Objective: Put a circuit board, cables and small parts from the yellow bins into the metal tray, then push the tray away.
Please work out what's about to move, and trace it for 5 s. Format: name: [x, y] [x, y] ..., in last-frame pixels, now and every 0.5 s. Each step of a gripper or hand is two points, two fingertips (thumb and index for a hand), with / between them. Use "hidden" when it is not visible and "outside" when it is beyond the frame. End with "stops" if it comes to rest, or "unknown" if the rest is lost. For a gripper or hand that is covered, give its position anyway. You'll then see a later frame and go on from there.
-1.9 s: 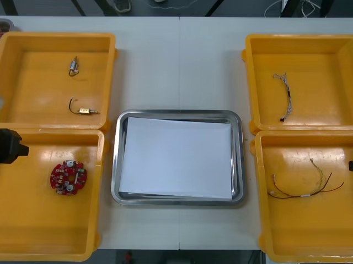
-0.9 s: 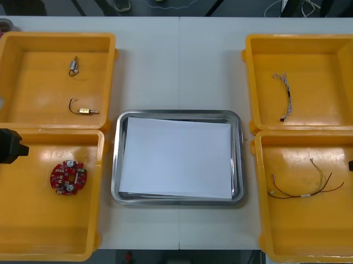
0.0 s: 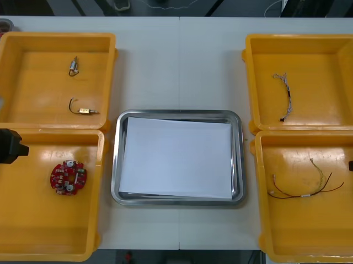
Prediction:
robot's left gripper: [25, 153]/[4, 153] [25, 153]/[4, 153] [25, 153]/[4, 153] [25, 153]/[4, 153] [25, 154]/[4, 155] [43, 159]/[23, 155] [63, 185]/[43, 183] [73, 188]/[53, 185] [81, 188]/[63, 185] [83, 188]/[65, 185] [75, 189]/[70, 188]
robot's right gripper: [350, 167]/outside [350, 167]/outside [350, 167]/outside [350, 167]/outside [350, 167]/outside [352, 162]/outside [334, 169]/outside [313, 185]/[330, 200] [311, 193]/[326, 209] [305, 192]/[319, 209] [297, 189]/[309, 205]

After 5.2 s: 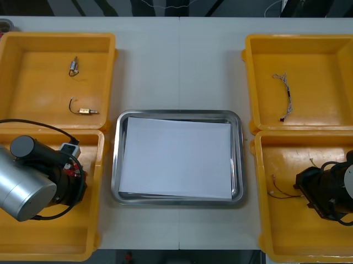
red circuit board: [68, 178] [63, 173] [70, 151] [102, 148] hidden hidden hidden hidden [137, 174] stops
red, black and yellow cable: [307, 186] [307, 186] [307, 185] [310, 184] [328, 180] [343, 166] [346, 162] [342, 158] [338, 154] [287, 142] [243, 140]
robot's left gripper: [73, 190]/[67, 189] [59, 192]/[53, 192] [74, 160]/[68, 158] [114, 165]/[108, 165] [131, 182]/[125, 181] [144, 183]/[139, 182] [150, 184]/[134, 181] [153, 178]/[134, 177] [135, 147]/[115, 148] [90, 109]/[69, 111] [67, 88]/[47, 91]
robot's right gripper: [296, 188]/[308, 204] [293, 186]/[303, 203] [292, 190]/[298, 200] [302, 195]/[303, 195] [333, 186]/[333, 186] outside outside outside [348, 163]/[348, 163] [296, 148]/[296, 148] [254, 142]/[254, 142]

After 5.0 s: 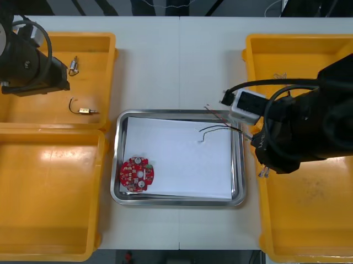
red, black and yellow cable: [243, 140] [226, 151] [213, 163] [203, 174] [198, 178] stops
small metal solenoid: [74, 67] [74, 67] [74, 67] [74, 67] hidden hidden hidden hidden hidden hidden [87, 70]
robot's left gripper: [67, 88]/[47, 91] [62, 63]/[44, 65] [68, 54]/[51, 55] [81, 57]/[65, 56] [82, 65]/[67, 63] [83, 70]/[67, 68] [85, 70]/[70, 69] [82, 68]/[73, 68] [83, 73]/[78, 72] [75, 72]/[70, 71] [85, 75]/[80, 75]
robot's right gripper: [254, 142]/[254, 142] [237, 152]/[237, 151] [219, 156]/[219, 156] [208, 170]/[208, 169] [208, 180]/[208, 162] [222, 176]/[221, 156] [234, 143]/[238, 123] [269, 106]/[284, 91] [318, 85]/[339, 76] [333, 90]/outside [328, 82]/[349, 79]

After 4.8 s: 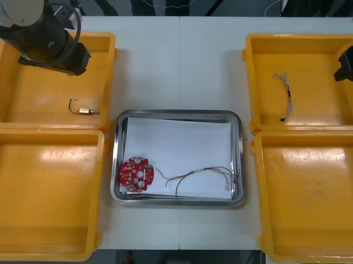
small metal solenoid: [74, 64] [108, 79] hidden hidden hidden [140, 137] stops
grey twisted cable: [286, 95] [286, 95] [286, 95] [286, 95] [286, 95] [286, 95] [286, 96] [286, 95] [291, 77] [283, 72] [256, 87]
robot's left gripper: [79, 73]/[74, 71] [111, 86]/[105, 86] [129, 121]/[124, 121] [140, 130]/[135, 129] [143, 135]/[136, 133] [149, 136]/[132, 133] [133, 129]/[113, 126] [81, 95]/[60, 95] [63, 97]/[47, 92] [60, 92]/[52, 79] [72, 103]/[66, 90]
robot's right gripper: [337, 79]/outside [310, 93]/[330, 91] [299, 93]/[318, 94] [290, 90]/[308, 92] [282, 96]/[298, 100] [280, 99]/[296, 103] [285, 102]/[286, 102] [289, 102]/[289, 102] [299, 85]/[299, 85] [297, 63]/[297, 63] [273, 71]/[273, 71]

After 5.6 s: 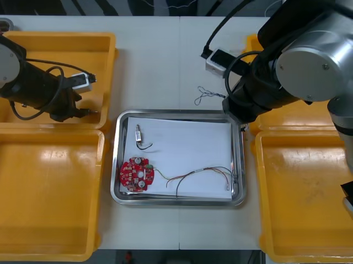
small metal solenoid: [83, 110] [83, 110] [84, 109] [84, 106] [86, 101] [82, 89] [87, 82] [104, 85] hidden hidden hidden
grey twisted cable: [223, 105] [215, 121] [201, 130] [199, 137] stops
hand on the left: outside [113, 1]/[111, 9] [115, 2]/[111, 15] stops
robot's left gripper: [85, 116]/[82, 101] [84, 117]/[80, 103] [85, 114]/[81, 101] [87, 113]/[85, 106] [89, 108]/[87, 104] [82, 95]/[81, 91] [85, 85]/[82, 83] [104, 91]/[99, 88] [139, 118]/[134, 117] [160, 132]/[155, 131] [162, 139]/[157, 138]
robot's right gripper: [233, 106]/[233, 105] [219, 118]/[219, 118] [205, 127]/[205, 127] [202, 136]/[203, 132] [205, 143]/[209, 126] [221, 138]/[227, 120] [235, 105]/[250, 90] [279, 93]/[299, 86] [337, 108]/outside [350, 133]/outside [349, 154]/outside

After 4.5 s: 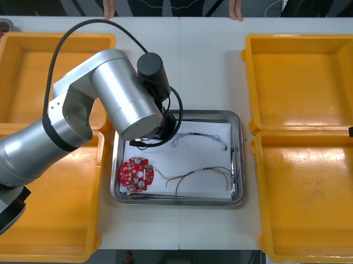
robot's left gripper: [160, 132]/[155, 131] [162, 139]/[157, 138] [168, 138]/[152, 135] [162, 127]/[144, 124] [118, 96]/[98, 95] [62, 111]/[42, 108] [23, 133]/[1, 132] [12, 146]/outside [10, 148]/outside stops
robot's right gripper: [350, 133]/outside [349, 154]/outside [343, 160]/outside [343, 160]/outside [334, 157]/outside [294, 144]/[311, 137] [251, 164]/[264, 150] [216, 181]/[227, 164] [188, 197]/[193, 177] [182, 206]/[185, 186] [179, 213]/[182, 194]

